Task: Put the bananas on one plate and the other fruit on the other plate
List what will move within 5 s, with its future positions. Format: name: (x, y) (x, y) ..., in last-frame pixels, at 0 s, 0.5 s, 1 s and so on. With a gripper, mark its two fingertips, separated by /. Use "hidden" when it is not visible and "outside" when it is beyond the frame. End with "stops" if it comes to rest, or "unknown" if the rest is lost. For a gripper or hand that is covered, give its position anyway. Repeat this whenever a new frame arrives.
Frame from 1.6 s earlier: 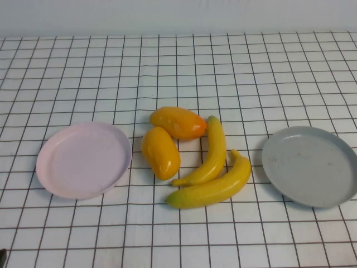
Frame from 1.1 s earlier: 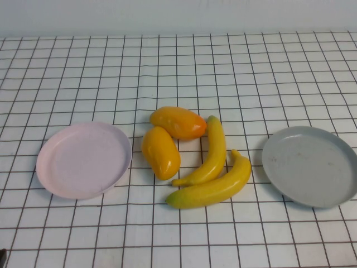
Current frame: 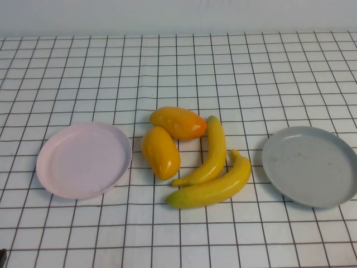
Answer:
yellow mango: (161, 152) (161, 152) (161, 152) (161, 152) (161, 152) (161, 152) (160, 147) (159, 133) (158, 119) (116, 120) (70, 141)
orange-red mango: (178, 123) (178, 123) (178, 123) (178, 123) (178, 123) (178, 123) (182, 121) (190, 117) (198, 112) (196, 103) (192, 93)
robot's left gripper: outside outside outside (16, 192)/(16, 192) (65, 131)/(72, 134) (132, 129)/(164, 134) (153, 155)/(184, 159) (151, 159)/(181, 162) (152, 149)/(173, 153) (94, 136)/(118, 143) (54, 158)/(79, 162)

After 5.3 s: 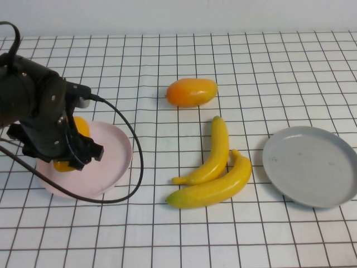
yellow mango: (71, 144) (72, 152) (73, 160) (74, 166) (74, 166) (74, 166) (74, 166) (74, 166) (74, 166) (67, 166) (62, 166)
orange-red mango: (192, 93) (192, 93) (192, 93) (193, 93) (197, 92) (200, 91) (204, 89) (194, 91) (139, 121) (104, 144) (101, 159)
robot's left gripper: (55, 160)/(79, 165) (49, 141)/(85, 156) (128, 68)/(146, 98) (173, 78)/(181, 107) (182, 74)/(191, 102) (186, 84)/(196, 110) (186, 88)/(194, 103) (182, 77)/(191, 91) (109, 121)/(124, 131) (78, 152)/(98, 159) (85, 161)/(108, 167)

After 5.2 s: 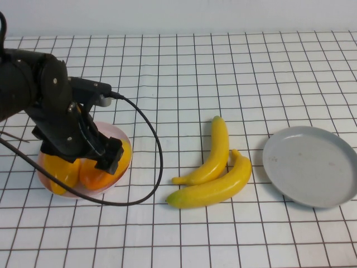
robot's left gripper: (79, 160)/(113, 170) (79, 114)/(88, 117) (23, 131)/(23, 131) outside outside outside outside outside (2, 258)/(2, 258) (2, 241)/(2, 241) outside

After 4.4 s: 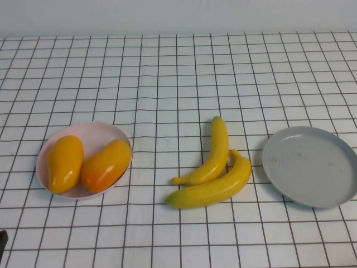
robot's left gripper: (1, 240)/(1, 240) outside outside stops
robot's right gripper: outside outside outside outside outside outside outside outside outside (341, 170)/(341, 170) (243, 142)/(264, 136)

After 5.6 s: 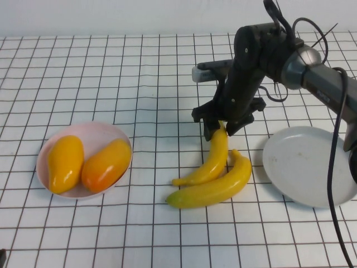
slim yellow banana: (214, 158) (211, 138) (332, 167) (332, 165) (332, 163) stops
thick yellow banana: (216, 188) (224, 195) (224, 195) (224, 195) (224, 195) (224, 195) (224, 195) (224, 195) (228, 200) (249, 178) (271, 171)
robot's right gripper: (206, 137)/(226, 134) (197, 109)/(212, 105) (301, 133)/(318, 124) (319, 134)/(334, 124) (307, 139)/(327, 128) (226, 142)/(239, 130) (203, 193)/(206, 174) (231, 208)/(229, 186) (218, 225)/(211, 200) (211, 196)/(214, 178) (272, 124)/(289, 118)

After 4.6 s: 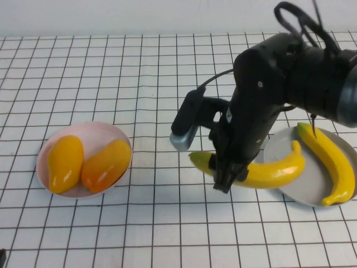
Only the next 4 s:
thick yellow banana: (254, 172) (275, 171) (295, 169) (300, 171) (301, 173) stops
robot's right gripper: (219, 183)/(225, 166) (271, 119)/(289, 117) (265, 144)/(281, 146) (279, 148)/(298, 148) (288, 128)/(300, 127) (353, 46)/(353, 46) outside outside outside

